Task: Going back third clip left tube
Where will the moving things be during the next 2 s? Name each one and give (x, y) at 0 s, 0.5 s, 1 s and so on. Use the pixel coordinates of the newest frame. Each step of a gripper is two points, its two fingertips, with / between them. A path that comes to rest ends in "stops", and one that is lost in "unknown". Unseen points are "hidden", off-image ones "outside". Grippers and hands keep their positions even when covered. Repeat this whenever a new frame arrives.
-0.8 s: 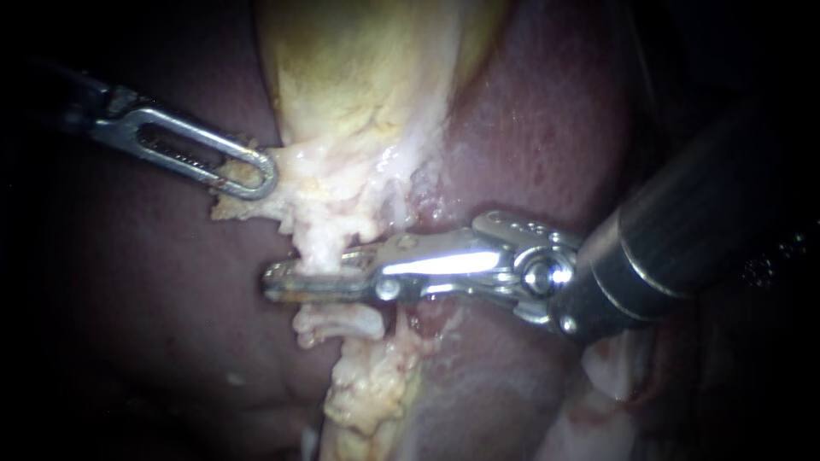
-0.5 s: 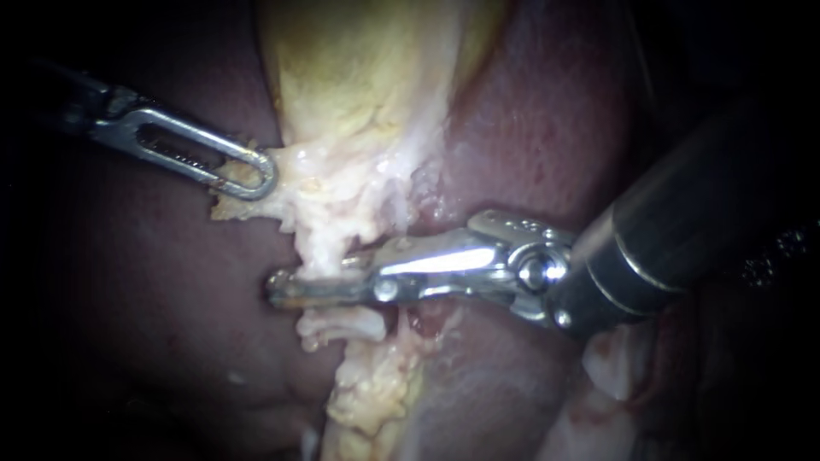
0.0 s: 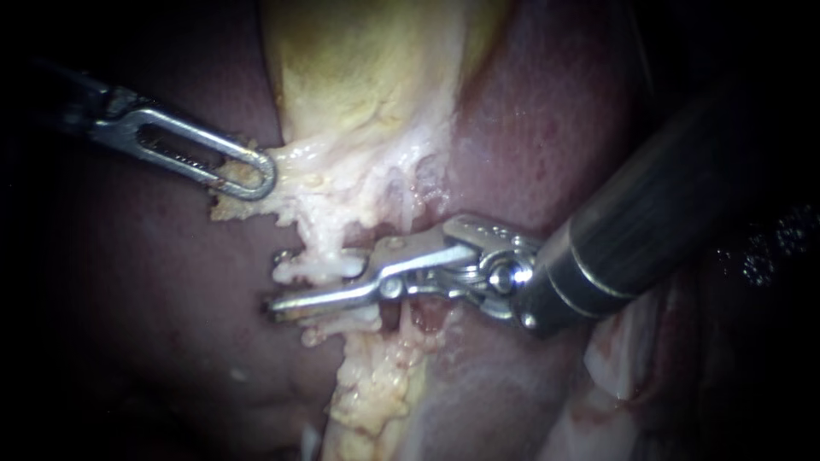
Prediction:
white surgical clip: (318, 268) (337, 247) (336, 256) (336, 262) (336, 262)
right gripper: (277, 259)/(270, 310) (311, 229)/(310, 286) (361, 226)/(363, 290) (414, 226)/(419, 297) (465, 232)/(470, 310)

